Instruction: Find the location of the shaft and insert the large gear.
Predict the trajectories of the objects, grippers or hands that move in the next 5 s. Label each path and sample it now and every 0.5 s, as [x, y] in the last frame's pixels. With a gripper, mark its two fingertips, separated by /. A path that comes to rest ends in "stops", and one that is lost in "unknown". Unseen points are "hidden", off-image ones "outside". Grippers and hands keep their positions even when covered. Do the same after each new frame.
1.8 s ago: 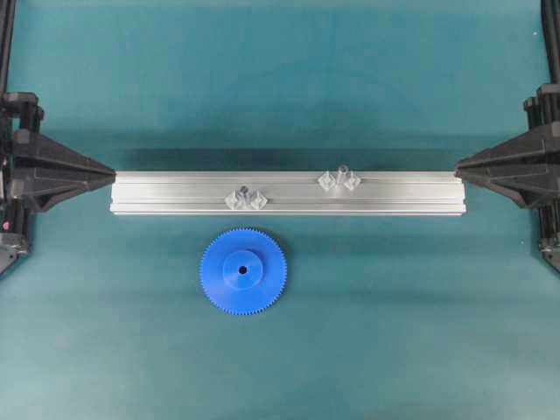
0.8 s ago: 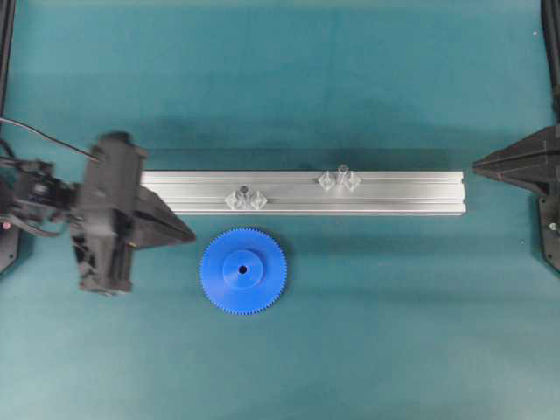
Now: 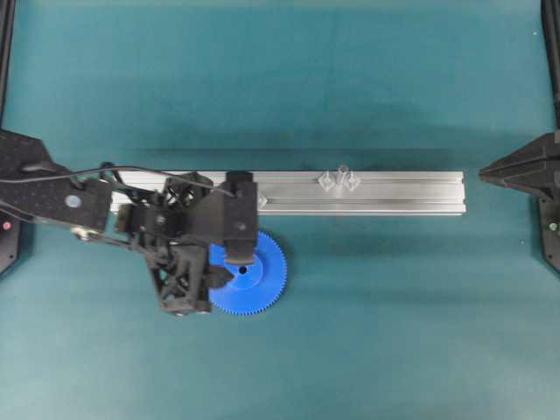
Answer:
large blue gear: [243, 271] [243, 271] [243, 271] [243, 271] [243, 271] [231, 270] [224, 269] [223, 269] [230, 269] [262, 245] [298, 216]
robot's left gripper: [245, 241]/[243, 278] [252, 245]/[253, 302] [256, 249]/[258, 304] [257, 241]/[261, 296] [253, 242]/[256, 296] [237, 239]/[241, 292] [242, 242]/[245, 296] [234, 249]/[236, 294] [241, 250]/[243, 293] [272, 245]/[268, 292] [309, 198]/[301, 246]
robot's right gripper: [484, 170]/[484, 168] [487, 170]/[487, 169] [492, 170]/[492, 168] [493, 169]/[494, 168] [494, 169]/[494, 168] [497, 169]/[497, 167] stops

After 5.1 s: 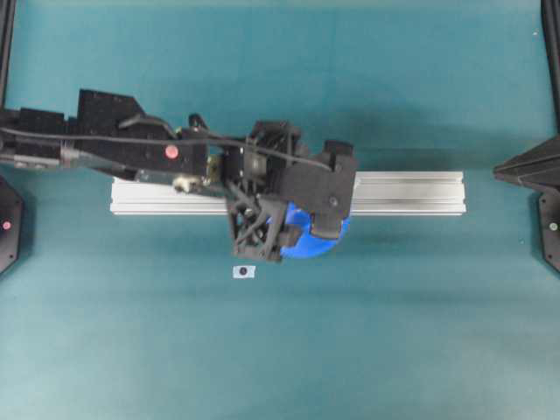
large blue gear: [304, 211] [334, 188] [351, 175] [346, 171] [345, 168] [345, 167] [345, 166] [345, 165] [342, 173] stops
robot's left gripper: [319, 188]/[311, 237] [365, 159]/[355, 206] [375, 155]/[364, 201] [361, 140]/[351, 186] [360, 137]/[351, 182] [363, 135]/[356, 181] [366, 130]/[357, 186] [372, 127]/[365, 185] [361, 154]/[355, 210] [360, 150]/[354, 205] [348, 138]/[349, 196]

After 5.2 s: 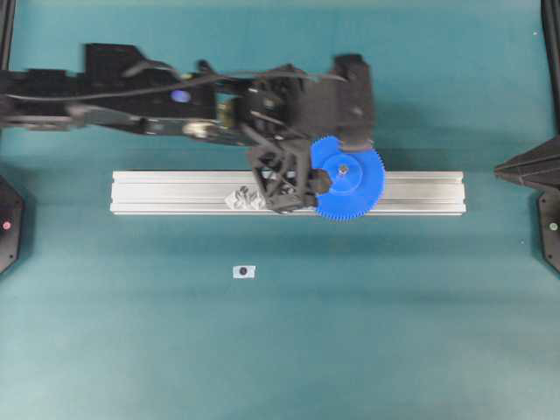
robot's left gripper: [340, 129]/[344, 189] [300, 130]/[304, 193] [267, 140]/[267, 207] [236, 143]/[236, 209] [204, 144]/[202, 211] [202, 145]/[199, 212] [197, 144]/[195, 211] stops

